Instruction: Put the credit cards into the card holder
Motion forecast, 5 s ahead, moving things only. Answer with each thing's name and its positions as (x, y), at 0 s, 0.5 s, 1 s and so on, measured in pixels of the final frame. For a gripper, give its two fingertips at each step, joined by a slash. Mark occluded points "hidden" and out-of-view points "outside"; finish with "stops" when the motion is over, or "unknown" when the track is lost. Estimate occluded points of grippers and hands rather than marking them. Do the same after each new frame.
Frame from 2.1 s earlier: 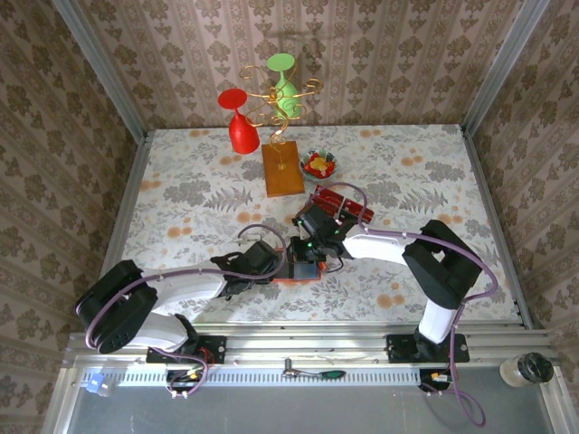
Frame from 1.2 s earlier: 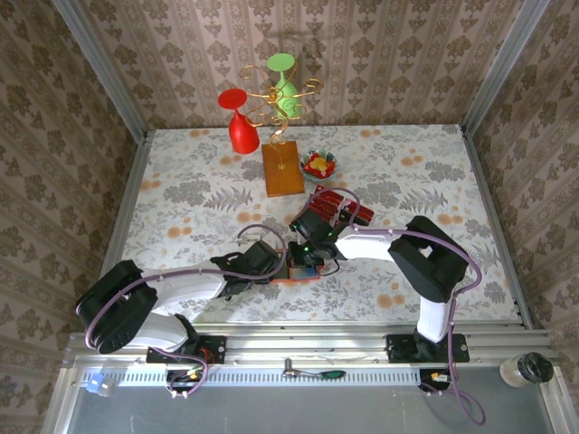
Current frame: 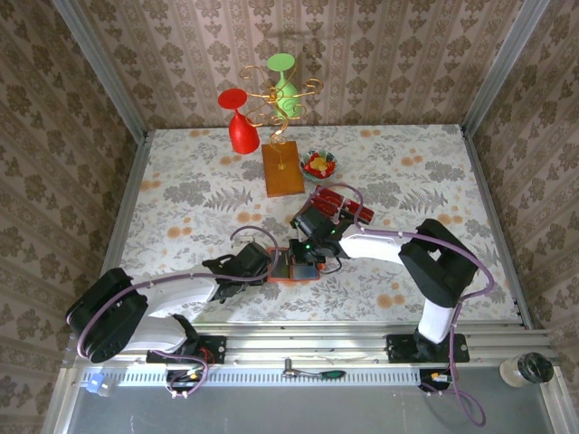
robot's left gripper: (240, 267)/(260, 267) (240, 267)/(259, 266) (247, 254)/(267, 253) (268, 247)/(288, 247) (282, 252)/(300, 251) (276, 259)/(295, 259) (275, 260)/(295, 262) stops
robot's right gripper: (289, 261)/(290, 261) (290, 264)/(290, 264) (290, 262)/(290, 262) (303, 255)/(304, 255) (310, 250)/(310, 250) (308, 254)/(308, 254) (301, 257)/(301, 257) (300, 257)/(301, 257) (299, 251)/(309, 252) (303, 256)/(306, 256) (298, 256)/(301, 256)

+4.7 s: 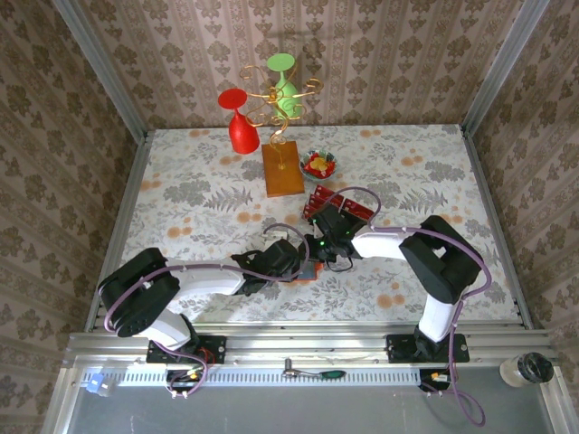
robot's left gripper: (273, 260)/(293, 263) (273, 261)/(289, 263) (273, 261)/(289, 263) (273, 260)/(289, 263) (272, 260)/(289, 263) (252, 250)/(272, 251) (239, 254)/(259, 253) (241, 258)/(261, 258) (243, 262)/(263, 262) (246, 268)/(266, 269) (246, 268)/(265, 268)
robot's right gripper: (300, 256)/(301, 256) (296, 254)/(301, 255) (300, 246)/(309, 248) (300, 250)/(307, 252) (294, 251)/(302, 253) (279, 247)/(290, 250) (271, 259)/(282, 262) (276, 257)/(282, 259) (280, 261)/(282, 261) (280, 261)/(282, 261) (280, 256)/(283, 256)

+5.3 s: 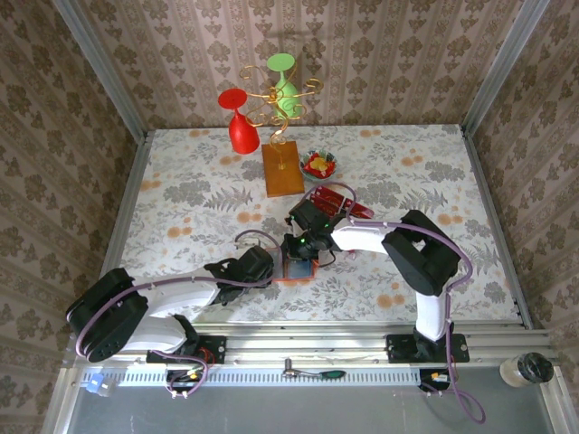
red credit card: hidden hidden hidden (316, 216) (316, 216) (315, 216) (313, 216) (313, 217) (312, 218) (308, 211) (292, 237)
robot's right gripper: (282, 258)/(284, 258) (282, 258)/(284, 259) (281, 249)/(287, 250) (315, 213)/(324, 211) (320, 210)/(329, 207) (316, 213)/(323, 210) (315, 213)/(322, 210) (314, 215)/(321, 211) (315, 215)/(316, 214) (310, 209)/(311, 208) (298, 242)/(298, 242)

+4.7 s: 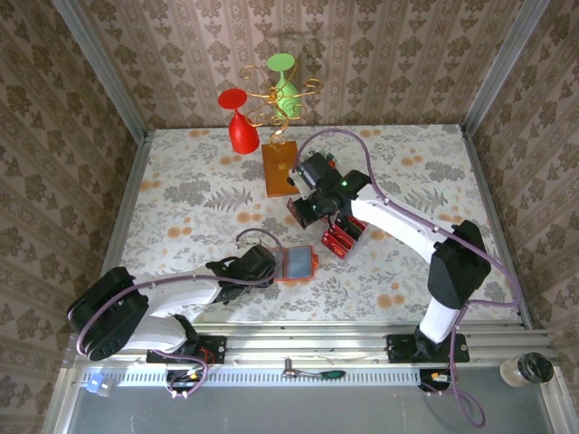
red credit card: (297, 212) (289, 253) (286, 258) (287, 259) (288, 259) (291, 257) (289, 252) (289, 254) (289, 256) (289, 259) (289, 261)
robot's right gripper: (301, 212)/(302, 212) (293, 250)/(293, 250) (290, 255)/(291, 255) (291, 257)/(291, 257) (289, 256)/(290, 256) (296, 252)/(296, 252) (295, 250)/(296, 251) (294, 254)/(295, 254) (296, 257)/(296, 257) (294, 259)/(294, 259) (295, 262)/(296, 262)

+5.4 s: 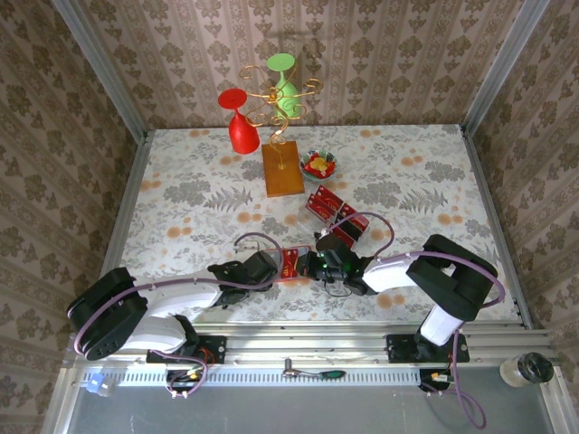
red credit card: (289, 263) (288, 264) (284, 263) (282, 263) (280, 263) (279, 262) (273, 263) (268, 263) (265, 263) stops
robot's left gripper: (243, 272)/(265, 272) (243, 272)/(265, 271) (243, 272)/(265, 271) (243, 271)/(264, 271) (242, 271)/(264, 271) (229, 270)/(251, 268) (228, 272)/(251, 270) (228, 272)/(251, 270) (228, 270)/(250, 267) (223, 271)/(245, 267) (221, 271)/(243, 268)
robot's right gripper: (297, 265)/(297, 265) (296, 265)/(296, 265) (287, 264)/(291, 265) (295, 256)/(296, 256) (290, 262)/(290, 262) (286, 262)/(287, 262) (280, 261)/(281, 261) (272, 262)/(273, 262) stops

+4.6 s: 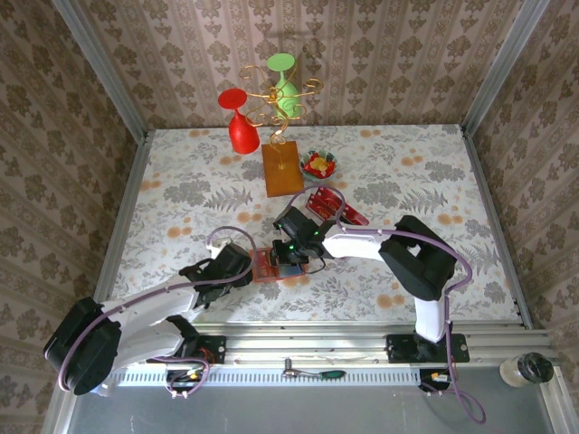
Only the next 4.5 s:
robot's left gripper: (222, 271)/(244, 267) (221, 272)/(243, 268) (223, 268)/(245, 265) (222, 271)/(244, 267) (221, 271)/(243, 268) (221, 271)/(243, 268) (222, 271)/(243, 268) (222, 268)/(244, 265) (218, 264)/(240, 261) (224, 257)/(246, 253)
robot's right gripper: (273, 262)/(273, 262) (271, 263)/(271, 263) (270, 253)/(272, 253) (274, 253)/(275, 253) (272, 256)/(272, 256) (271, 259)/(271, 259) (268, 260)/(268, 260) (276, 241)/(285, 241) (294, 247)/(304, 245) (307, 255)/(307, 255)

